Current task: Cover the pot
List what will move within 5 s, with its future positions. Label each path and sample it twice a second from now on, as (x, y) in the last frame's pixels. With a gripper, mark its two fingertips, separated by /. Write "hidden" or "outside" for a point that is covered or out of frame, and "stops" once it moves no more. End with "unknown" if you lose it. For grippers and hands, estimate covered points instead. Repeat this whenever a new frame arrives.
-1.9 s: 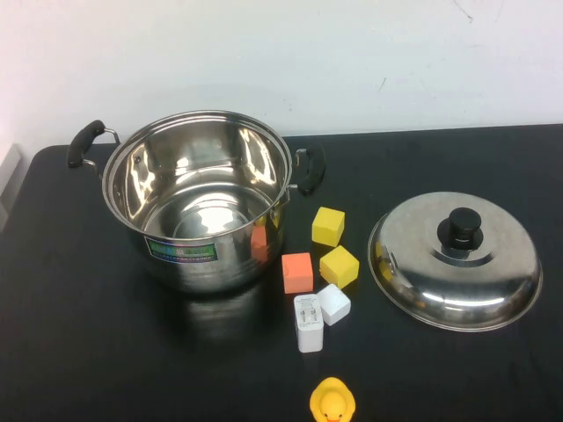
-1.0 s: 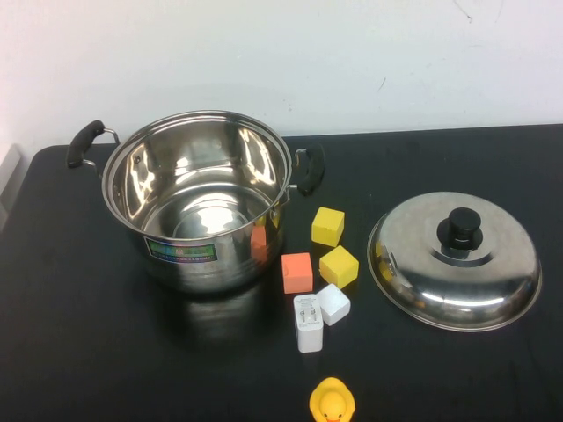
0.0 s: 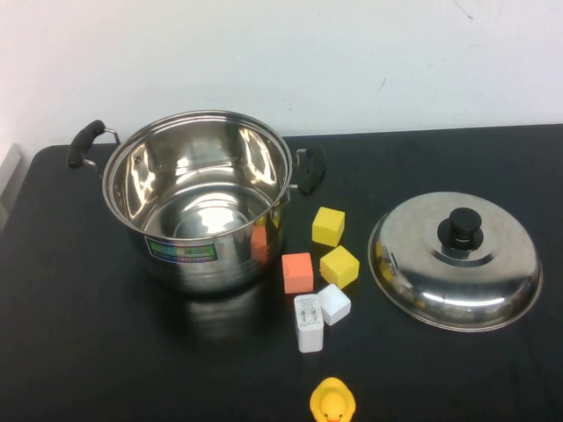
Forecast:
steel pot lid with black knob: (455, 261) (455, 261) (455, 261) (455, 261) (455, 261) (455, 260) (455, 259) (479, 210) (353, 129) (229, 136) (204, 149)
robot's right gripper: outside outside outside outside (540, 156)/outside (436, 215)/(470, 199) (444, 225)/(471, 214) (483, 162)/(512, 153) (332, 61)/(355, 43) (184, 80)/(204, 65) (180, 110)/(200, 96)

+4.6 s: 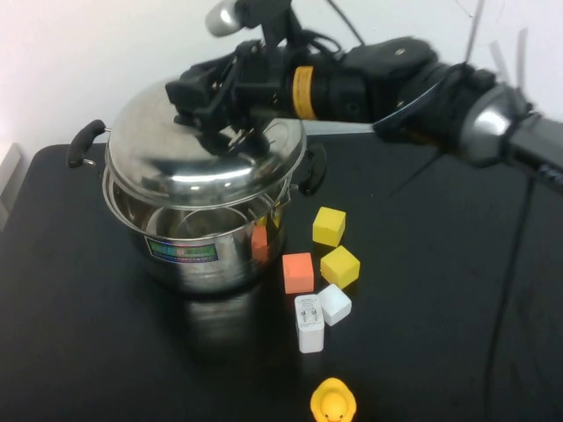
steel pot lid with black knob: (206, 142) (204, 151) (202, 161) (203, 166) (200, 169) stops
robot's right gripper: (178, 91)/(198, 77) (182, 115)/(201, 100) (167, 126)/(184, 107) (170, 128)/(188, 111) (168, 130)/(187, 113) (160, 136)/(194, 105) (184, 26)/(191, 22) (218, 11)/(219, 11) (380, 140)/(381, 140) (494, 167)/(495, 167) outside

